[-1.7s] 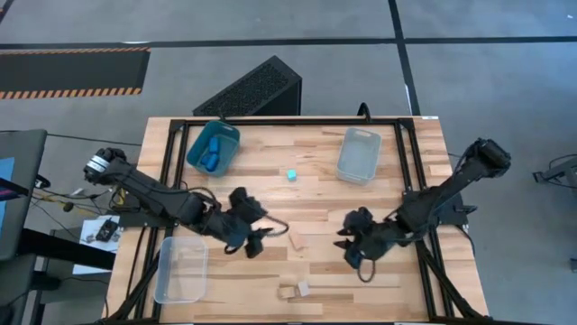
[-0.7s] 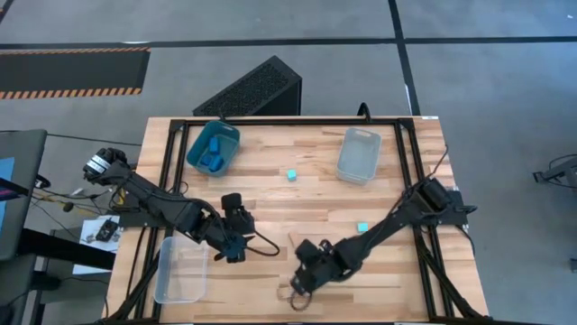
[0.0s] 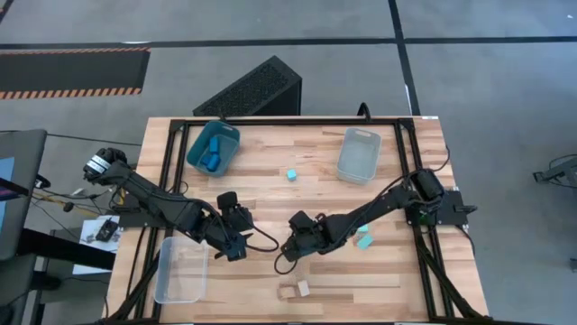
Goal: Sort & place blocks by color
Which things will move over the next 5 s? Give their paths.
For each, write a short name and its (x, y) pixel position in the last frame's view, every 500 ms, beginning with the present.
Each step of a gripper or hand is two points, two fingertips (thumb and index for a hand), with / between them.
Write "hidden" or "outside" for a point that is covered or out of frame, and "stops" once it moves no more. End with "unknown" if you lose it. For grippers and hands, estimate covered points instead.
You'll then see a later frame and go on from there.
wooden triangular block: hidden hidden hidden hidden (328, 218) (325, 209) (321, 204) (316, 200) hidden hidden hidden
robot's left gripper: (249, 217)/(252, 232) (250, 216)/(253, 231) (251, 214)/(254, 228) (290, 214)/(291, 228) (319, 204)/(322, 211) (322, 197)/(326, 204) (322, 198)/(325, 204) (319, 200)/(320, 203) (253, 207)/(256, 212) (196, 244)/(200, 250) (181, 257)/(185, 262)
robot's right gripper: (290, 240)/(299, 232) (294, 246)/(302, 239) (302, 246)/(307, 240) (318, 241)/(322, 233) (326, 217)/(329, 207) (323, 209)/(326, 199) (315, 205)/(319, 195) (313, 206)/(318, 193) (319, 200)/(328, 187) (318, 210)/(327, 198) (318, 213)/(327, 201)

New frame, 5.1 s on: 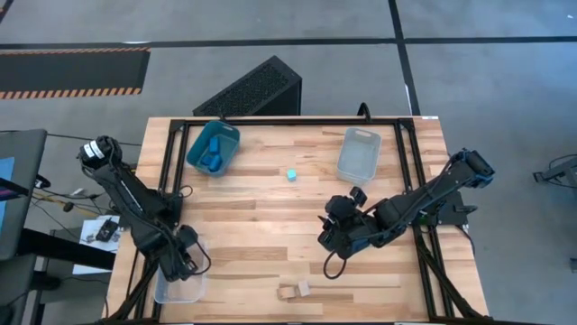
wooden rectangular block: (303, 289) (303, 289) (303, 289) (303, 289) (303, 289) (303, 289) (303, 289) (302, 287) (300, 284) hidden (264, 229)
robot's left gripper: (180, 256)/(184, 261) (176, 254)/(183, 265) (183, 244)/(189, 260) (209, 244)/(212, 263) (211, 242)/(214, 260) (215, 237)/(219, 255) (219, 230)/(224, 248) (220, 228)/(226, 245) (221, 229)/(226, 246) (236, 244)/(240, 262) (254, 223)/(258, 242)
robot's right gripper: (318, 216)/(327, 204) (319, 247)/(325, 235) (314, 283)/(314, 268) (298, 293)/(297, 278) (300, 290)/(296, 276) (300, 288)/(293, 276) (301, 288)/(296, 281) (299, 280)/(299, 280) (295, 274)/(295, 274) (277, 242)/(277, 242) (270, 224)/(270, 224)

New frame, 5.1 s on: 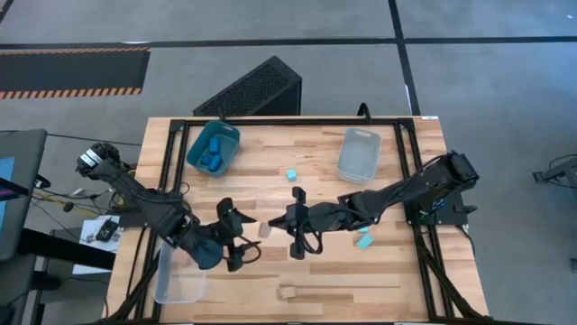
robot's left gripper: (256, 221)/(260, 240) (265, 217)/(268, 232) (264, 221)/(265, 228) (233, 224)/(235, 230) (201, 239)/(203, 246) (185, 258)/(187, 265) (187, 258)/(189, 265) (188, 252)/(190, 258) (189, 251)/(192, 260) (196, 252)/(198, 265) (219, 255)/(220, 269)
robot's right gripper: (270, 225)/(270, 225) (267, 224)/(267, 224) (267, 225)/(267, 223) (276, 220)/(277, 215) (286, 234)/(287, 230) (302, 254)/(304, 250) (318, 266)/(320, 262) (328, 268)/(330, 265) (320, 271)/(322, 268) (293, 299)/(294, 292) (284, 302)/(285, 281)

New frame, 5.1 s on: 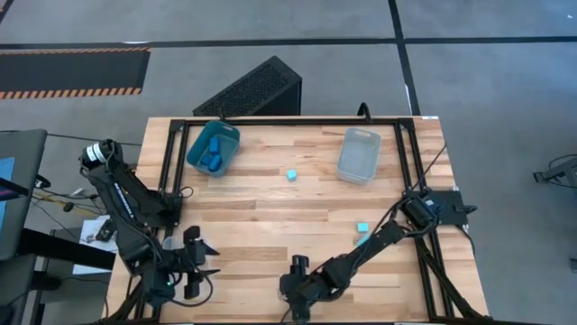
light wooden block: hidden hidden hidden hidden (305, 179) (300, 169) (293, 151) (280, 146) (274, 143) (274, 143) (259, 148)
hand on the left: outside outside outside outside outside outside outside (325, 50)/(321, 51) (313, 75)/(307, 77) (308, 97)/(302, 101) (311, 102)/(306, 106)
robot's left gripper: (220, 255)/(221, 269) (224, 250)/(225, 264) (228, 244)/(229, 258) (241, 221)/(244, 235) (277, 180)/(279, 193) (283, 146)/(286, 159) (281, 139)/(283, 150) (279, 138)/(279, 151) (279, 141)/(278, 146) (279, 139)/(279, 144) (270, 143)/(270, 147)
robot's right gripper: (285, 302)/(286, 281) (286, 293)/(287, 280) (288, 272)/(289, 264) (296, 235)/(299, 227) (304, 202)/(305, 195) (310, 163)/(309, 157) (299, 158)/(298, 152) (284, 153)/(283, 147) (279, 152)/(278, 146) (279, 149)/(279, 143) (281, 145)/(281, 138)

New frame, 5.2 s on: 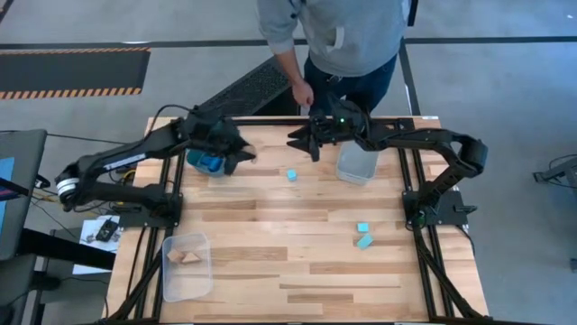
wooden triangular block: (190, 258) (190, 258) (190, 259) (188, 265) (187, 269) (187, 269) hidden hidden hidden hidden (180, 274)
light wooden block: (249, 152) (215, 188) hidden hidden hidden hidden hidden hidden hidden hidden (194, 265)
clear plastic bin: (187, 267) (187, 267) (186, 268) (182, 275) (179, 280) stops
hand on the left: (312, 103)/(307, 107) (305, 97)/(300, 101) outside (301, 65)/(295, 72) (337, 72)/(330, 78) (417, 73)/(409, 79) (492, 90)/(482, 97) outside outside outside outside
hand on the right: outside outside outside outside (518, 11)/(526, 13) outside (554, 56)/(552, 66) outside outside outside outside
robot's left gripper: (254, 149)/(255, 155) (221, 188)/(223, 193) (205, 220)/(207, 224) (197, 231)/(200, 236) (201, 231)/(203, 237) (188, 247)/(189, 252) (184, 257)/(185, 263) (184, 263)/(184, 270) (186, 263)/(188, 272) (197, 248)/(199, 263) (210, 214)/(208, 229)
robot's right gripper: (287, 143)/(288, 136) (290, 143)/(291, 135) (290, 147)/(291, 139) (290, 147)/(291, 139) (290, 146)/(291, 139) (290, 154)/(290, 146) (288, 159)/(289, 151) (288, 160)/(288, 152) (288, 174)/(287, 165) (291, 189)/(292, 180) (284, 202)/(289, 195)

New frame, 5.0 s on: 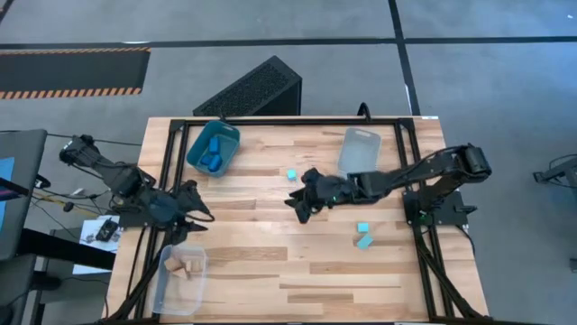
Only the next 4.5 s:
robot's left gripper: (210, 214)/(208, 229) (231, 213)/(227, 228) (265, 200)/(264, 213) (281, 187)/(282, 198) (295, 180)/(297, 192) (289, 167)/(293, 178) (284, 154)/(287, 166) (277, 156)/(278, 168) (290, 163)/(290, 175) (291, 171)/(292, 182)
robot's right gripper: (284, 202)/(289, 195) (307, 222)/(314, 215) (329, 204)/(336, 197) (335, 203)/(341, 195) (334, 201)/(338, 192) (335, 191)/(340, 181) (309, 183)/(312, 170) (295, 178)/(297, 166) (302, 175)/(305, 163) (305, 177)/(309, 166)

